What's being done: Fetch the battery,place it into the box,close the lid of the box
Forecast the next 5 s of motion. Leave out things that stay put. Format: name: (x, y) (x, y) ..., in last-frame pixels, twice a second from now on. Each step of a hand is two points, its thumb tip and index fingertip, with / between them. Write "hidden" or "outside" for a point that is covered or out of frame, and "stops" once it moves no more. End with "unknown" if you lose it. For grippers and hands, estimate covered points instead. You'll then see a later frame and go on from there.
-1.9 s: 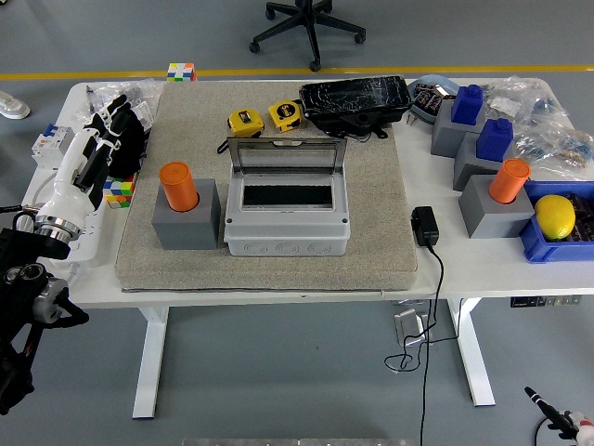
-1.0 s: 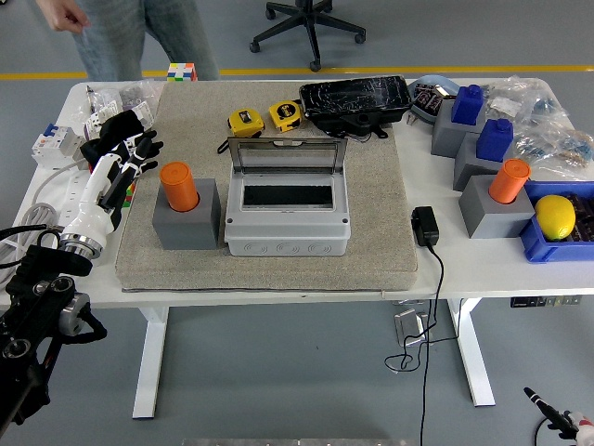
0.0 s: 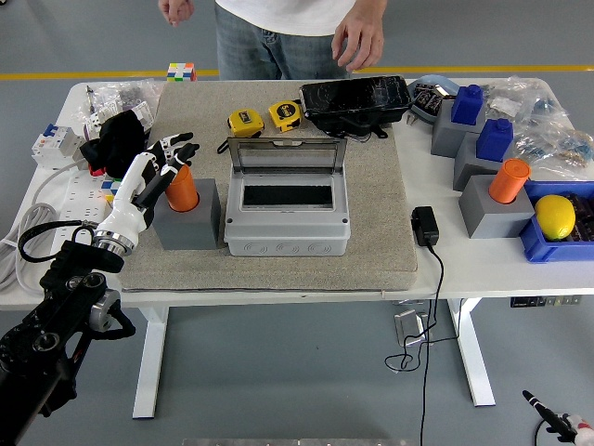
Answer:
left robot hand: (193, 146)/(192, 135) (198, 147)/(193, 137) (214, 162)/(198, 136) (220, 168)/(199, 137) (218, 173)/(196, 143) (219, 174)/(198, 147) (222, 176)/(202, 158) (223, 178)/(202, 167) (222, 178)/(198, 174) (220, 180)/(195, 177) (212, 172)/(191, 173)
human hand on the left: (191, 13)/(175, 25) outside outside outside outside outside outside outside outside outside (230, 18)/(228, 24)
human hand on the right: (335, 58)/(340, 65) (278, 133)/(274, 155) (276, 135)/(273, 159) stops

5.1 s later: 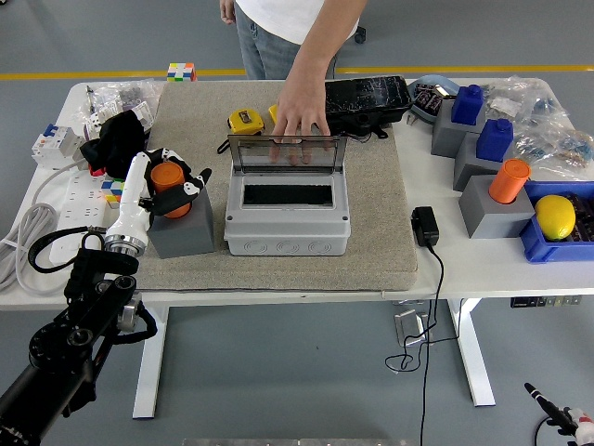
orange cylindrical battery: (172, 190) (170, 170) (183, 163) (207, 178) (265, 197) (283, 187) (300, 185) (308, 197) (304, 198) (301, 199) (297, 201)
left robot hand: (210, 170)/(190, 172) (211, 151)/(190, 151) (229, 167)/(212, 159) (248, 189)/(238, 177) (300, 210)/(294, 190) (315, 200)/(311, 177) (334, 198)/(329, 173) (342, 212)/(337, 186) (340, 214)/(334, 188) (340, 213)/(332, 187) (337, 215)/(328, 189)

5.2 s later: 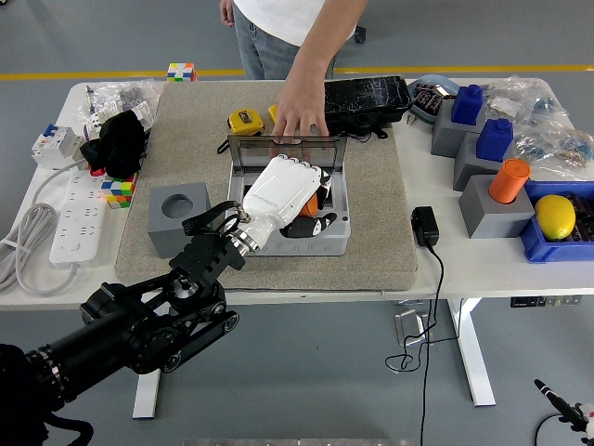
orange cylindrical battery: (296, 202) (297, 203) (297, 196) (298, 187) (292, 186) (287, 188) (288, 190) (290, 191) (288, 192) (270, 192) (260, 193)
left robot hand: (335, 216)/(327, 190) (347, 219)/(329, 191) (348, 213)/(330, 184) (349, 205)/(330, 174) (342, 204)/(323, 173) (338, 205)/(317, 175) (347, 209)/(320, 177) (356, 209)/(324, 177) (359, 214)/(331, 177) (365, 210)/(352, 158) (386, 188)/(370, 118)
human hand on the right: (276, 136)/(273, 161) (276, 136)/(273, 161) (276, 136)/(273, 161) (276, 136)/(273, 161) (276, 136)/(273, 161) (276, 136)/(273, 161) (276, 136)/(273, 161) (276, 136)/(273, 161) (276, 136)/(273, 161) (276, 136)/(273, 160) (263, 120)/(258, 140)

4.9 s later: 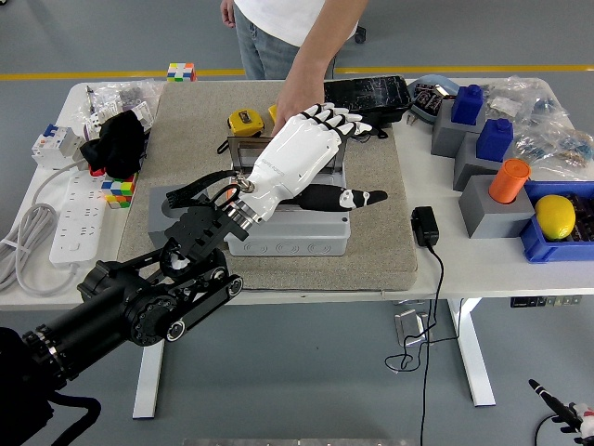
orange cylindrical battery: (260, 192) (258, 194) (265, 194) (281, 196) (311, 203) stops
left robot hand: (387, 195)/(372, 128) (380, 160)/(362, 77) (378, 158)/(359, 75) (376, 161)/(357, 80) (375, 170)/(354, 90) (352, 164)/(327, 90) (330, 133)/(304, 86) (305, 127)/(278, 94) (301, 138)/(273, 115) (307, 158)/(281, 134) (312, 172)/(287, 144)
human hand on the right: (276, 136)/(273, 159) (211, 59)/(197, 65) (229, 160)/(224, 182) (245, 161)/(243, 182) (286, 121)/(283, 144) (283, 133)/(283, 159) (278, 133)/(282, 160) stops

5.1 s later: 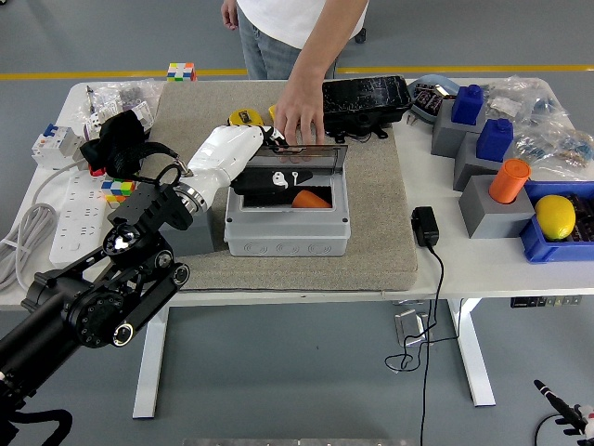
tinted transparent box lid: (288, 158) (287, 163) (287, 175) (287, 187) stops
left robot hand: (313, 174)/(288, 146) (311, 187)/(288, 156) (306, 203)/(285, 171) (302, 191)/(280, 159) (276, 136)/(263, 109) (200, 76)/(216, 62) (103, 40)/(152, 35) (60, 44)/(111, 40) (79, 69)/(107, 66) (107, 96)/(126, 96) (122, 107)/(144, 111)
right robot hand: (536, 381)/(564, 444) (540, 381)/(567, 444) (542, 380)/(569, 444) (540, 381)/(567, 444) (536, 382)/(565, 444) (535, 381)/(564, 444) (533, 379)/(563, 444) (532, 379)/(562, 444) (532, 379)/(562, 444) (530, 382)/(561, 444) (525, 393)/(556, 444)
human hand on the right: (278, 133)/(280, 158) (278, 133)/(282, 158) (277, 132)/(283, 159) (237, 111)/(231, 126) (178, 81)/(154, 74) outside outside outside outside outside outside

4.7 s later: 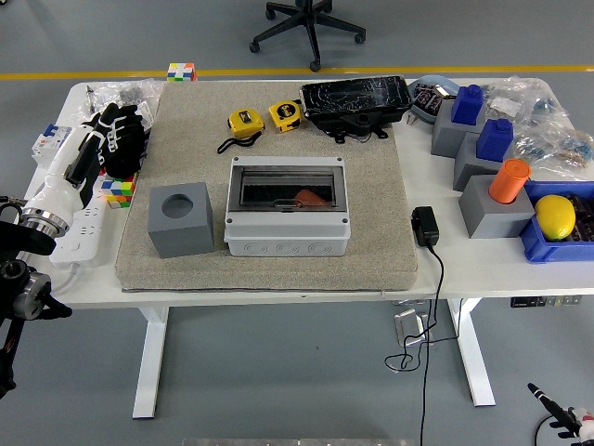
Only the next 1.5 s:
left robot hand: (114, 104)/(135, 108) (127, 109)/(149, 113) (137, 117)/(160, 120) (135, 116)/(159, 121)
right robot hand: (529, 385)/(560, 444) (523, 399)/(554, 444) (516, 404)/(549, 444) (517, 406)/(548, 444)

